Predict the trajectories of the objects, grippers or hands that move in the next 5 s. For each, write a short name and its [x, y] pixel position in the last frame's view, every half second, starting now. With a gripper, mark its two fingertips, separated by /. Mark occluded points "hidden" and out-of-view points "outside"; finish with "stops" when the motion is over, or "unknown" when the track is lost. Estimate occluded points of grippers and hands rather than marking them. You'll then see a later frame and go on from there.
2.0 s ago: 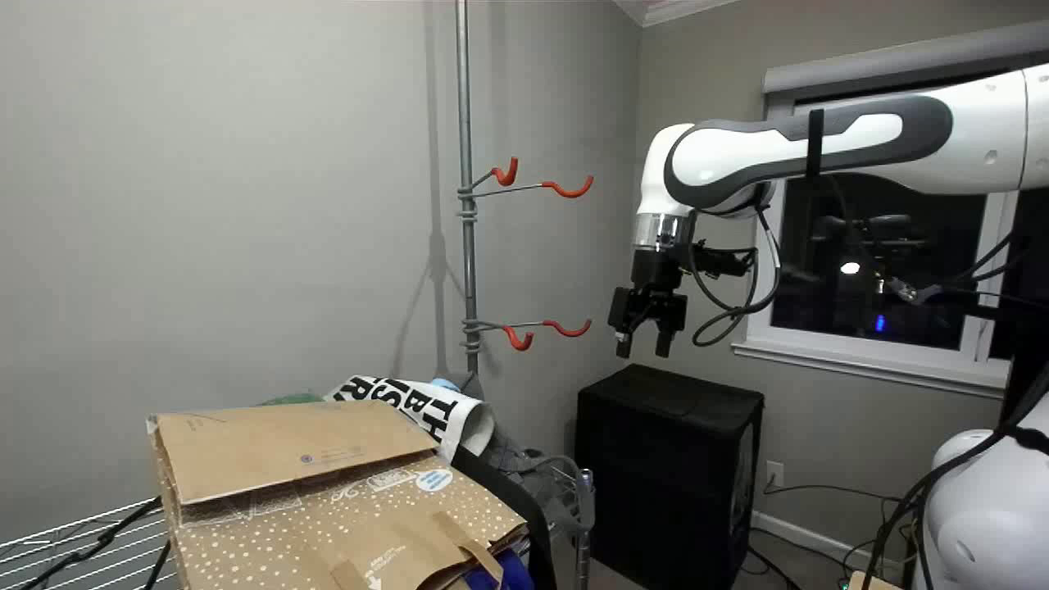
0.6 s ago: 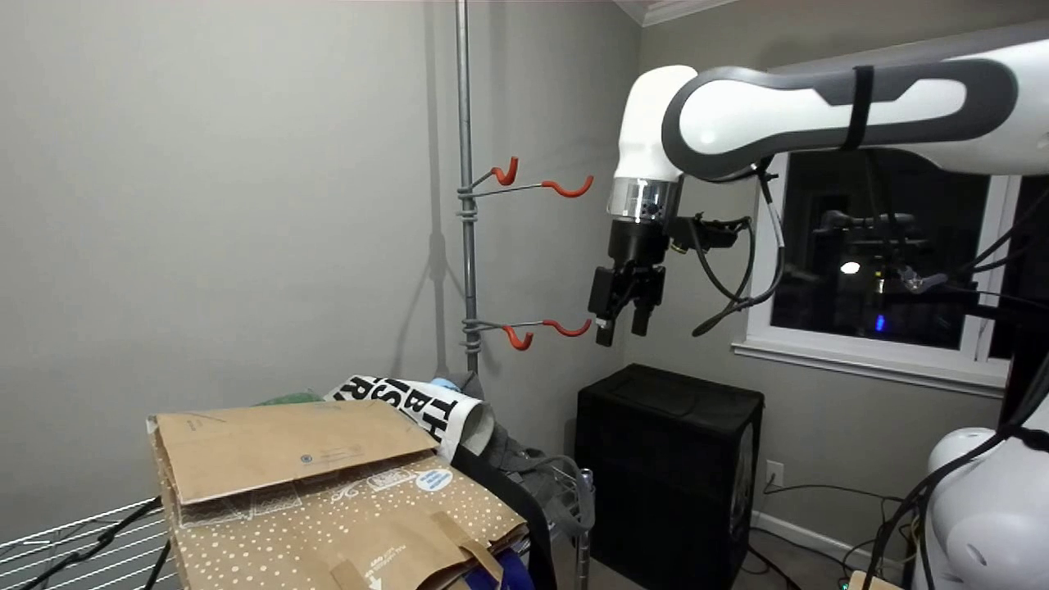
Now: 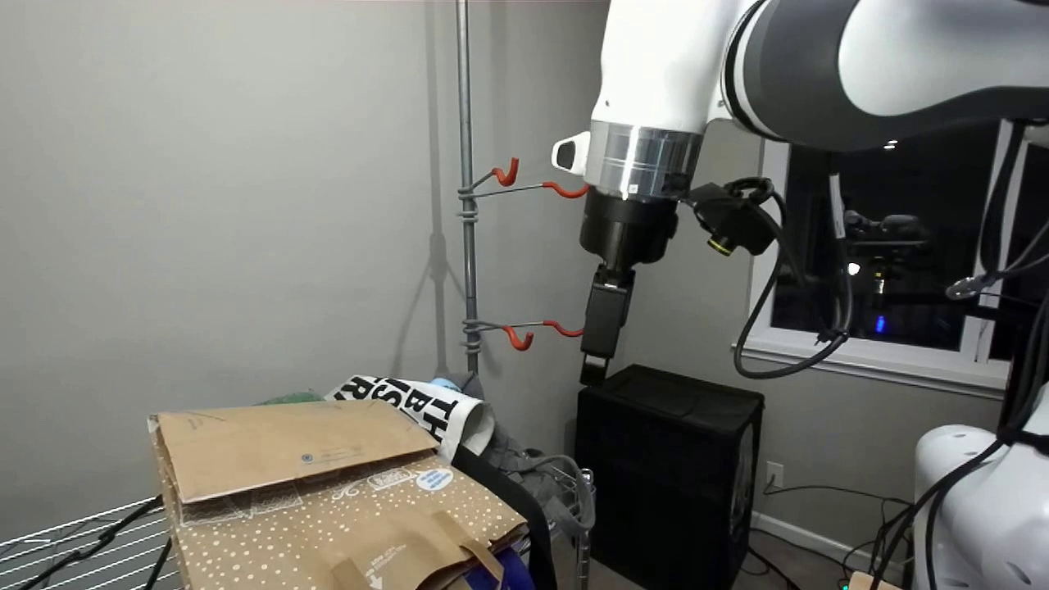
brown paper bag: [325, 498] [325, 498] [325, 498] [325, 498] [325, 498] [325, 498] [325, 498] [324, 498] [319, 492] [312, 483] [325, 395]
gripper: [603, 338]/[590, 380] [585, 333]/[585, 383] [579, 331]/[581, 383] [554, 385]/[587, 483] [489, 432]/[522, 538] [446, 518]/outside outside outside outside outside [456, 403]/[457, 408]

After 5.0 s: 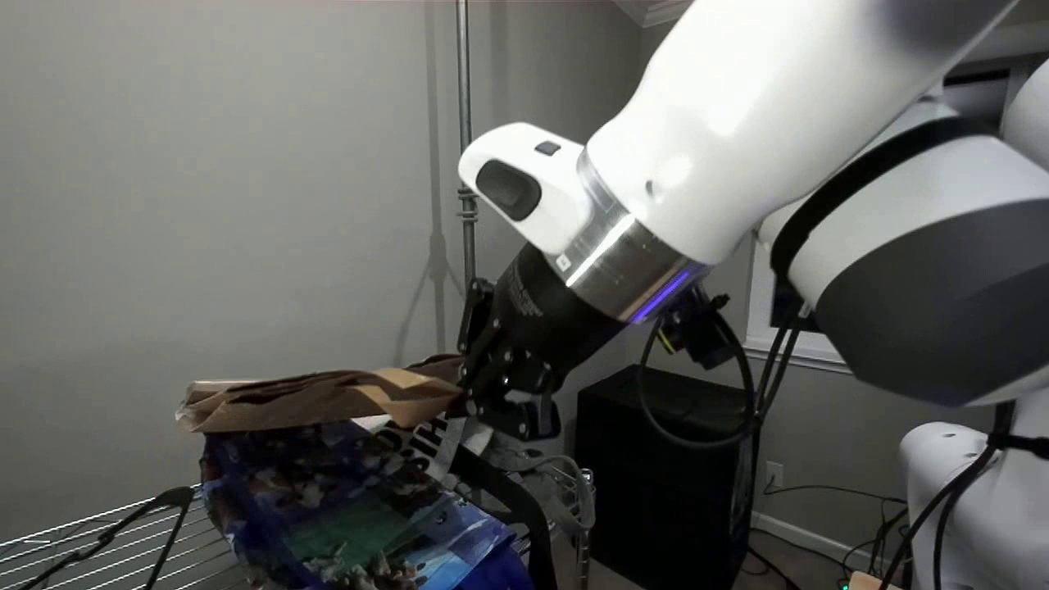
brown paper bag: [325, 395] [415, 340] [540, 285] [626, 279] [645, 337] [662, 392] [657, 399] [653, 407] [649, 412] [648, 401] [647, 391]
gripper: [456, 403]/[457, 408] [512, 282]/[513, 286] [584, 172]/[584, 176] [648, 166]/[648, 169] [672, 242]/[672, 244] [666, 312]/[667, 314] [675, 341]/[676, 343] [679, 340]/[680, 342] [679, 340]/[680, 342] [688, 341]/[689, 342] [683, 325]/[684, 326]

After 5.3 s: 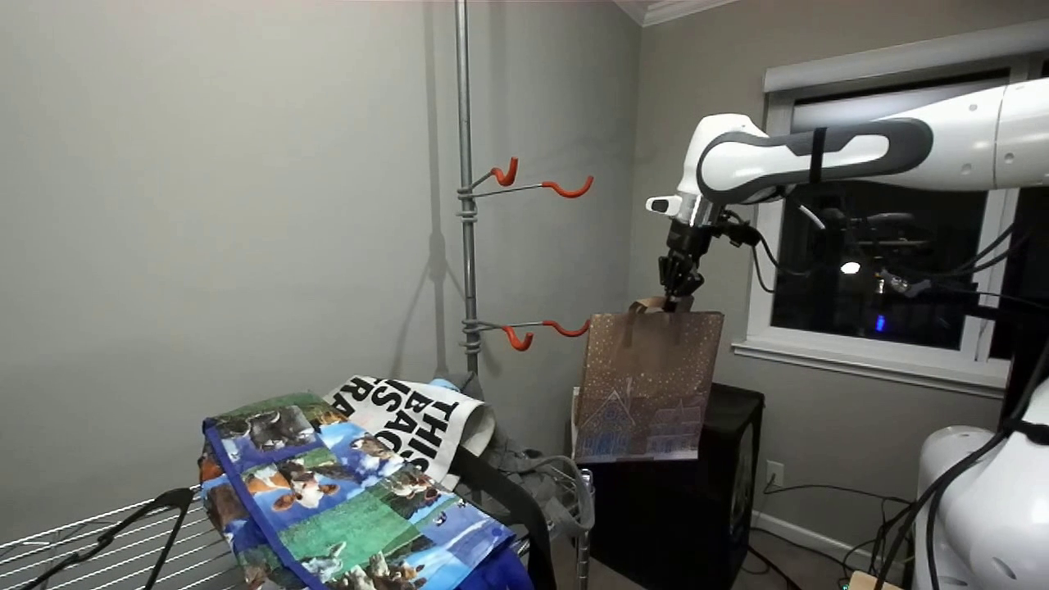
brown paper bag: [646, 383] [640, 370] [624, 373] [604, 380] [585, 387] [588, 383] stops
gripper: [668, 310]/[669, 311] [656, 303]/[657, 304] [646, 312]/[647, 313] [645, 312]/[646, 313] [602, 322]/[603, 323] [597, 303]/[597, 303] [608, 311]/[608, 311] [593, 311]/[594, 312] [586, 318]/[587, 318] [600, 321]/[601, 322] [599, 306]/[601, 306]

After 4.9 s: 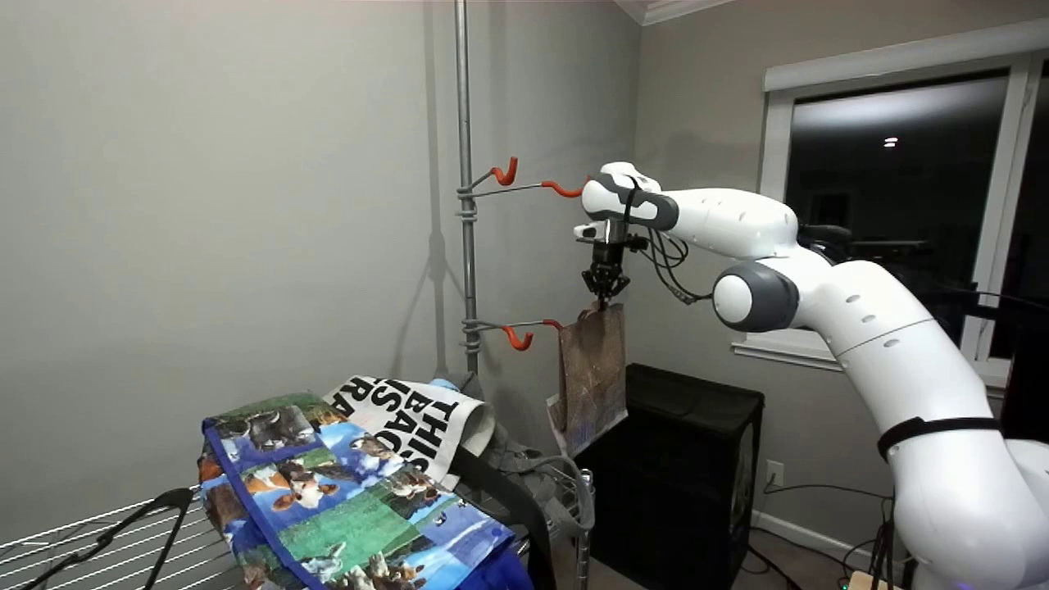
brown paper bag: [590, 379] [590, 374] [592, 375] [577, 378] [571, 379] [576, 379] [573, 379] [569, 380] [571, 378] [565, 374] [563, 382]

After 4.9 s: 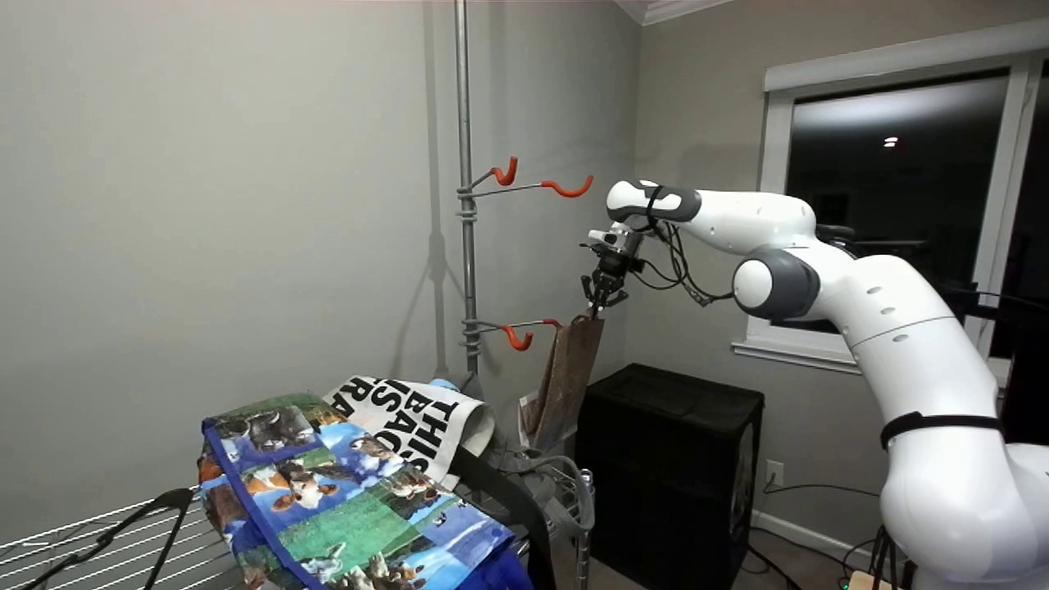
brown paper bag: [562, 382] [570, 382] [571, 365] [581, 362] [598, 408] [580, 419] [553, 411] [536, 406] [540, 409] stops
gripper: [592, 318]/[593, 319] [599, 319]/[601, 320] [595, 297]/[596, 298] [604, 300]/[605, 301] [609, 335]/[610, 336] [605, 341]/[606, 341] [564, 326]/[565, 327] [548, 335]/[549, 335] [549, 338]/[550, 339] [542, 321]/[542, 321] [536, 323]/[536, 323]

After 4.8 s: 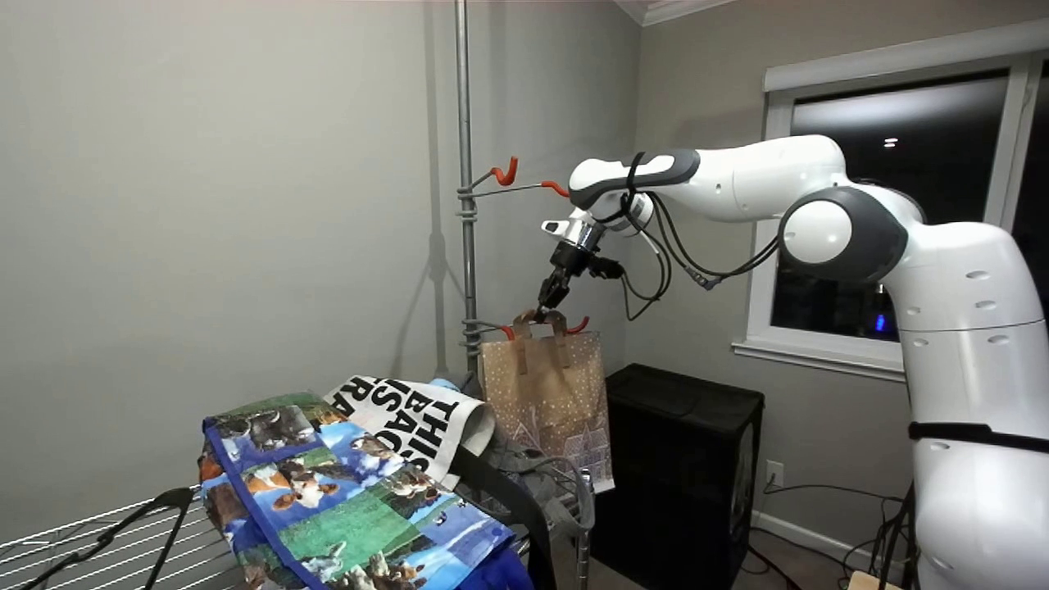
brown paper bag: [546, 415] [543, 410] [536, 407] [533, 405] [529, 406] [522, 412] stops
gripper: [538, 323]/[538, 323] [533, 323]/[533, 323] [533, 328]/[533, 328] [527, 328]/[528, 328] [514, 320]/[514, 320] [513, 323]/[514, 325] [516, 317]/[518, 323] [522, 309]/[525, 317] [539, 293]/[543, 305] [569, 281]/[577, 300] [583, 286]/[600, 308]

